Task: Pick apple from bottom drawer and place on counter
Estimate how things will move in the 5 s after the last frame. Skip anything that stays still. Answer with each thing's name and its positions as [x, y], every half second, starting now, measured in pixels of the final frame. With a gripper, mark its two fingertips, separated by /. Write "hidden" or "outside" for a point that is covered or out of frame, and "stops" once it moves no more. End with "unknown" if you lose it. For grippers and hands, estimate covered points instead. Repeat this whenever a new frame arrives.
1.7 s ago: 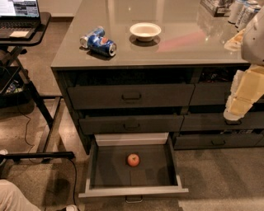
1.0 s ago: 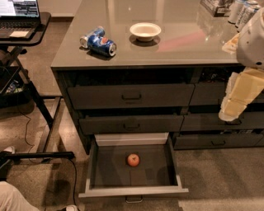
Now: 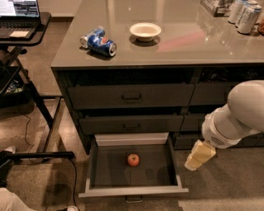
robot gripper: [206, 117]/[189, 168] [203, 119]/[186, 167] [194, 126]/[179, 170] [182, 135]/[169, 175] [170, 144]/[159, 181] [167, 144]/[156, 179] [156, 143]/[146, 176] [146, 145]/[136, 176] [137, 150]/[129, 181] [137, 149]/[129, 179] [137, 148]/[130, 178]

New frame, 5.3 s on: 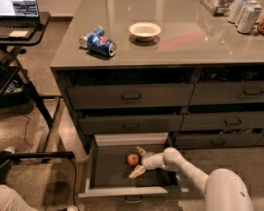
red apple: [133, 160] [133, 160] [133, 160] [133, 160] [133, 160] [133, 159] [134, 158] [137, 157] [144, 157] [163, 144] [184, 131]
robot gripper: [137, 147]/[130, 177] [139, 145]/[133, 174] [142, 144]/[136, 173] [139, 145]/[135, 174] [138, 146]/[134, 174] [135, 150]/[132, 170] [135, 151]/[132, 166] [138, 150]/[135, 166] [144, 149]/[142, 165] [163, 136]/[161, 153] [184, 122]/[180, 141]

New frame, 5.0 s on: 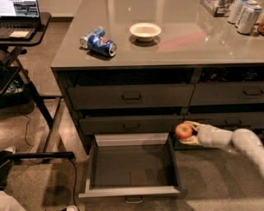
red apple: [184, 131] [181, 134] [162, 142] [156, 136] [156, 126] [158, 107] [161, 73] [163, 57] [165, 41] [166, 31] [164, 33]
robot gripper: [184, 122]/[180, 141] [181, 123]/[178, 145] [160, 130]/[159, 154] [155, 124]/[154, 149] [154, 114]/[153, 138] [157, 94]/[155, 119] [161, 60]/[159, 87] [163, 45]/[159, 71] [166, 30]/[159, 54] [167, 22]/[159, 44] [166, 26]/[157, 45]

